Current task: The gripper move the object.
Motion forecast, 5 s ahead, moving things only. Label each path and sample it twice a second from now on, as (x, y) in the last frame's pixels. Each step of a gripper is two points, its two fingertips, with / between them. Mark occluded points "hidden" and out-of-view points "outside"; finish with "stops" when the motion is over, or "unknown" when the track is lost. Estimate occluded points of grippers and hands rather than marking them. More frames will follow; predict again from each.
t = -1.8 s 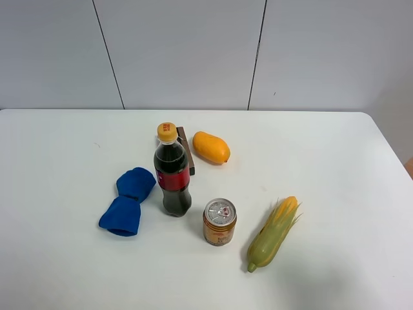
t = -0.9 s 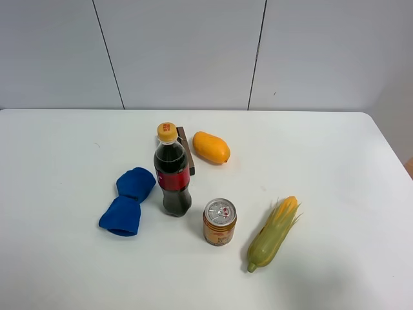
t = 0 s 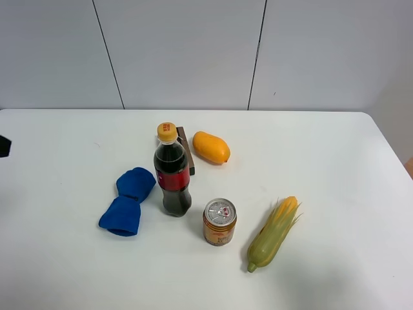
black robot gripper: (1, 156)/(10, 150) (40, 163)/(66, 160) (76, 173)/(103, 171) (104, 183)/(122, 181) (117, 191)/(132, 192) (116, 197)/(131, 199) (108, 189)/(133, 195) (104, 184)/(134, 191) (114, 188)/(130, 191) (115, 188)/(131, 190) (112, 181)/(130, 183)

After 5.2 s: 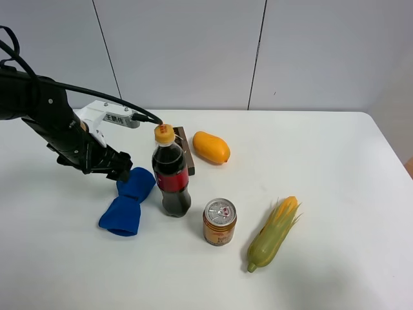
rolled blue towel: (128, 201) (128, 201) (128, 201) (128, 201) (128, 201) (127, 202) (123, 192) (117, 180) (142, 134) (191, 63) (261, 33)
black robot gripper: (108, 178)/(127, 180) (93, 172)/(128, 177) (89, 171)/(130, 176) (93, 180)/(133, 183) (98, 190)/(137, 193) (103, 199)/(140, 201) (110, 193)/(138, 190) (117, 185)/(135, 176) (147, 141)/(160, 130) (193, 71)/(206, 60) (260, 48)/(277, 32)

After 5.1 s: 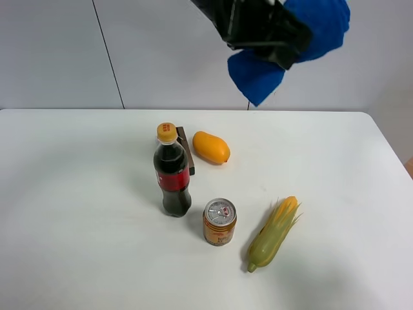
rolled blue towel: (288, 46) (297, 88) (283, 124) (261, 159) (248, 169) (243, 172) (240, 172) stops
black robot gripper: (287, 67)/(306, 46) (300, 106)/(317, 99) (284, 137)/(300, 139) (262, 169)/(278, 170) (252, 180)/(267, 182) (249, 192)/(263, 187) outside outside outside outside outside

